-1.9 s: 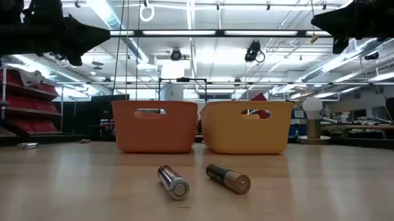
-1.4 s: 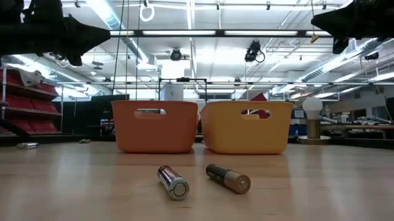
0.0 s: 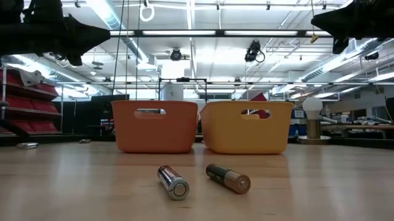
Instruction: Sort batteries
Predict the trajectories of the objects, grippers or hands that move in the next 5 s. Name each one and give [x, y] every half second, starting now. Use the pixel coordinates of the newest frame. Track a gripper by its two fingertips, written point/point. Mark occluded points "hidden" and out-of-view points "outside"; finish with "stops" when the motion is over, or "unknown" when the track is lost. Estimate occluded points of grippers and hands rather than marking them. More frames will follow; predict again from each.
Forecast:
robot's left gripper: [109, 35]/[109, 33] [109, 33]/[109, 31] [111, 47]/[111, 45] [113, 52]/[113, 51] [113, 58]/[114, 56] [112, 65]/[114, 65] [112, 70]/[114, 70] [112, 71]/[114, 70] [112, 74]/[114, 73] [113, 81]/[114, 80] [112, 84]/[114, 84]
robot's right gripper: [314, 19]/[313, 21] outside [298, 46]/[298, 48] [291, 79]/[292, 80] [261, 74]/[264, 78] [221, 79]/[226, 83] [218, 107]/[222, 110] [217, 114]/[222, 116] [209, 125]/[214, 126] [210, 129]/[214, 130] [211, 130]/[211, 128]

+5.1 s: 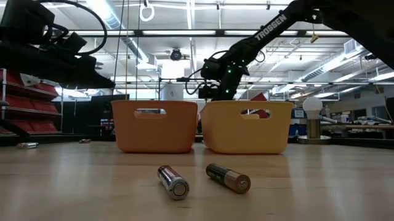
robot's left gripper: [113, 86]/[114, 86] [113, 90]/[114, 90] [114, 88]/[115, 88] [115, 83]/[116, 83] [115, 82]/[117, 82] [115, 81]/[116, 81] [115, 80]/[117, 80] stops
robot's right gripper: [210, 130]/[209, 127] [201, 127]/[198, 123] [210, 128]/[207, 125] [211, 132]/[208, 129] [207, 133]/[204, 129] [208, 143]/[205, 140] [211, 143]/[208, 141] [210, 142]/[207, 141] [210, 142]/[208, 141] [206, 135]/[206, 134] [200, 135]/[200, 133]

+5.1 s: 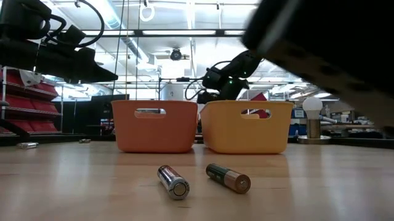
silver and red battery: [173, 182] [173, 182] [173, 182] [173, 182] [173, 182] [173, 182] [173, 182] [173, 182] [170, 183] [166, 183] [165, 183]
robot's left gripper: [116, 78]/[117, 78] [116, 78]/[117, 78] [123, 85]/[127, 84] [155, 90]/[159, 88] [178, 110]/[179, 110] [188, 118]/[189, 118] [189, 117]/[190, 116] [191, 128]/[191, 128] [199, 140]/[199, 141] [198, 145]/[198, 145] [197, 136]/[197, 136]
robot's right gripper: [203, 137]/[203, 135] [205, 132]/[206, 130] [204, 133]/[204, 132] [206, 132]/[206, 132] [205, 130]/[205, 131] [218, 132]/[219, 133] [232, 139]/[232, 140] [231, 137]/[231, 137] [231, 131]/[231, 131] stops

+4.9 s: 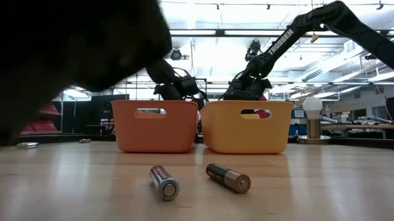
robot's left gripper: [198, 142]/[198, 142] [184, 117]/[184, 117] [162, 97]/[162, 97] [154, 107]/[154, 106] [161, 104]/[162, 102] [133, 75]/[138, 76] [102, 105]/[110, 106] [88, 119]/[96, 121] [89, 134]/[98, 135] [89, 134]/[98, 135] [86, 146]/[91, 146]
robot's right gripper: [230, 131]/[230, 131] [226, 130]/[226, 130] [221, 130]/[221, 130] [215, 128]/[215, 128] [219, 129]/[219, 129] [214, 125]/[214, 125] [210, 122]/[210, 122] [210, 122]/[210, 122] [210, 122]/[210, 122] [210, 122]/[210, 122] [209, 118]/[209, 118]

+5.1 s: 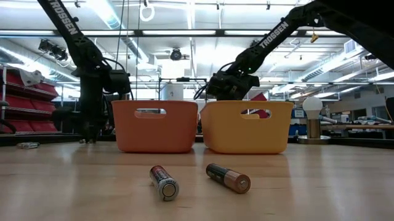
black and copper battery: [89, 141] [108, 126] [127, 112] [146, 97] [151, 87] hidden hidden hidden hidden hidden hidden
robot's left gripper: [86, 146]/[91, 147] [93, 145]/[93, 145] [119, 121]/[120, 120] [142, 100]/[142, 100] [146, 91]/[146, 90] [145, 92]/[146, 89] [153, 79]/[156, 74] [59, 110]/[69, 111] [43, 118]/[55, 120] [40, 121]/[47, 123] [26, 139]/[24, 142]
robot's right gripper: [210, 118]/[210, 118] [210, 118]/[210, 118] [212, 118]/[212, 118] [212, 109]/[212, 109] [218, 85]/[218, 85] [229, 84]/[229, 84] [224, 59]/[224, 59] [223, 59]/[223, 59] [226, 72]/[226, 72] [227, 75]/[227, 75] [228, 77]/[228, 78]

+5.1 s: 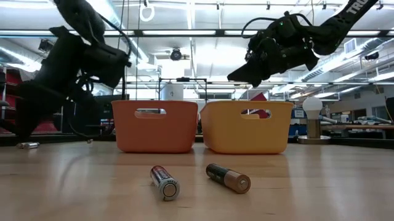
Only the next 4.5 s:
black and copper battery: [24, 145] [24, 145] [24, 145] [24, 143] [23, 138] [22, 134] [69, 103] [125, 76] [158, 71] hidden
robot's left gripper: [23, 137]/[18, 141] [43, 133]/[29, 139] [31, 142]/[10, 148] [34, 145]/[16, 151] [29, 147]/[19, 150] [31, 129]/[21, 132] [65, 104]/[60, 106] [127, 78]/[127, 75] [159, 69]/[160, 63] [147, 77]/[151, 70]

